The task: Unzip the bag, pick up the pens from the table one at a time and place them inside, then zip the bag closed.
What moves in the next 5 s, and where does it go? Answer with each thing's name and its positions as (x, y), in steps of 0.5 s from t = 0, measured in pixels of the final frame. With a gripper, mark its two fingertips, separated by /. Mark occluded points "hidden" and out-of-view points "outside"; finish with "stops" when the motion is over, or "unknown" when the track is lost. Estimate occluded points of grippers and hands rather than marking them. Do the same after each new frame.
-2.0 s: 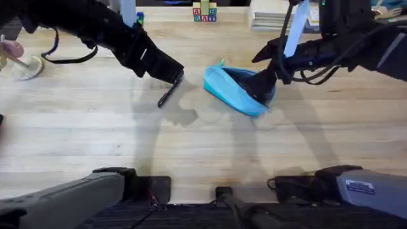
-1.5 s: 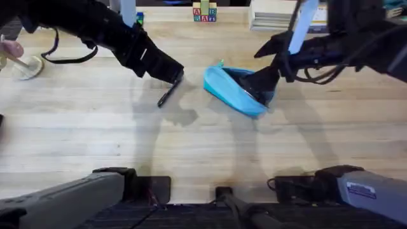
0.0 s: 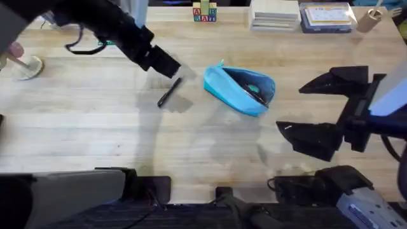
black pen: (170, 92) (170, 92) (170, 92) (170, 92) (170, 92) (170, 92) (170, 92) (165, 90) (166, 77) (165, 49) (189, 42)
robot's left gripper: (153, 51)/(174, 69) (157, 69)/(179, 83) (165, 72)/(186, 87) (163, 79)/(183, 93) (164, 78)/(184, 92) (165, 78)/(185, 91) (171, 83)/(179, 88) (173, 84)/(174, 85) (175, 72)/(175, 72) (170, 36)/(170, 36) (193, 35)/(193, 35)
robot's right gripper: (274, 121)/(296, 90) (274, 122)/(296, 91) (274, 123)/(296, 92) (275, 126)/(295, 97) (275, 126)/(295, 97) (275, 127)/(295, 97) (275, 127)/(295, 97) (275, 126)/(295, 97) (275, 127)/(295, 97) (275, 133)/(295, 104) (277, 132)/(299, 110)

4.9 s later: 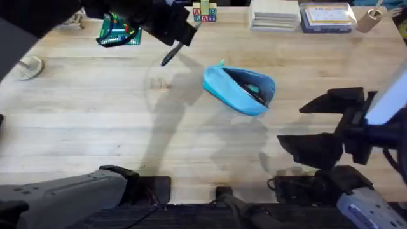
black pen: (181, 45) (217, 34) (245, 39) (251, 54) (250, 62) (246, 71) hidden hidden hidden hidden hidden
robot's left gripper: (187, 37)/(187, 37) (227, 27)/(227, 27) (254, 35)/(254, 35) (258, 53)/(258, 53) (254, 62)/(254, 62) (251, 70)/(251, 70) (249, 69)/(251, 75) (248, 62)/(253, 84) (253, 35)/(263, 57) (224, 36)/(239, 57) (216, 36)/(233, 56)
robot's right gripper: (275, 135)/(296, 109) (279, 129)/(303, 110) stops

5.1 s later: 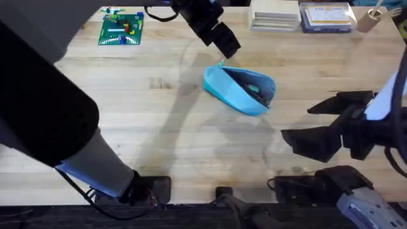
robot's left gripper: (212, 35)/(230, 54) (201, 38)/(221, 53) (175, 54)/(195, 68) (171, 53)/(188, 69) stops
robot's right gripper: (279, 129)/(304, 110) (279, 129)/(304, 110) (279, 129)/(304, 110) (278, 116)/(305, 98) (282, 84)/(314, 78) (234, 48)/(270, 40) (222, 50)/(256, 48) (217, 47)/(250, 44) (209, 48)/(240, 45) (208, 56)/(237, 53) (209, 63)/(238, 60)

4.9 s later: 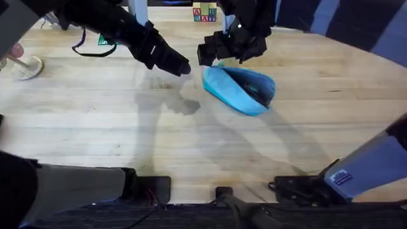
robot's left gripper: (172, 53)/(188, 68) (172, 53)/(189, 68) (172, 53)/(189, 68) (172, 53)/(189, 68) (172, 53)/(189, 68) (172, 53)/(189, 68) (172, 53)/(189, 68) (172, 53)/(188, 69) (177, 52)/(190, 70) (182, 52)/(192, 69) (199, 46)/(200, 70)
robot's right gripper: (208, 62)/(237, 59) (208, 64)/(236, 62) (209, 66)/(230, 65) (207, 65)/(223, 65) (213, 65)/(215, 65) (213, 64)/(213, 64) (213, 64)/(213, 64) (212, 57)/(212, 57) stops

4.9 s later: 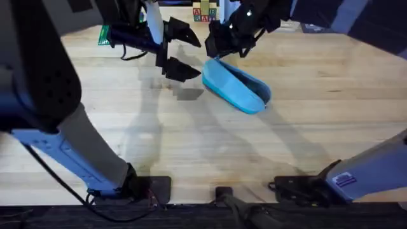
robot's left gripper: (199, 46)/(199, 71) (202, 46)/(202, 69) (209, 53)/(208, 75) (212, 59)/(210, 80) (211, 58)/(210, 80) (209, 57)/(208, 78) (210, 57)/(209, 75) (209, 65)/(209, 65) stops

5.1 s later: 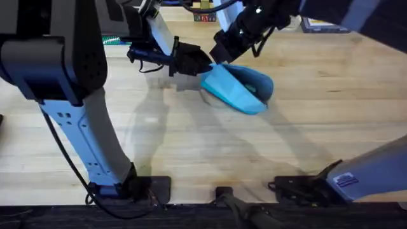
blue zippered pencil pouch: (238, 88) (240, 89) (242, 90) (244, 92) (244, 93) (244, 93) (245, 93) (250, 93) (258, 94) (266, 95) (267, 96)
robot's right gripper: (217, 58)/(217, 58) (227, 67)/(227, 66) (246, 76)/(246, 75) (257, 85)/(257, 85) (267, 92)/(267, 91) (277, 96)/(277, 96) (284, 96)/(284, 96) (288, 98)/(288, 98) (306, 102)/(306, 102) (304, 102)/(310, 102) (298, 97)/(330, 97)

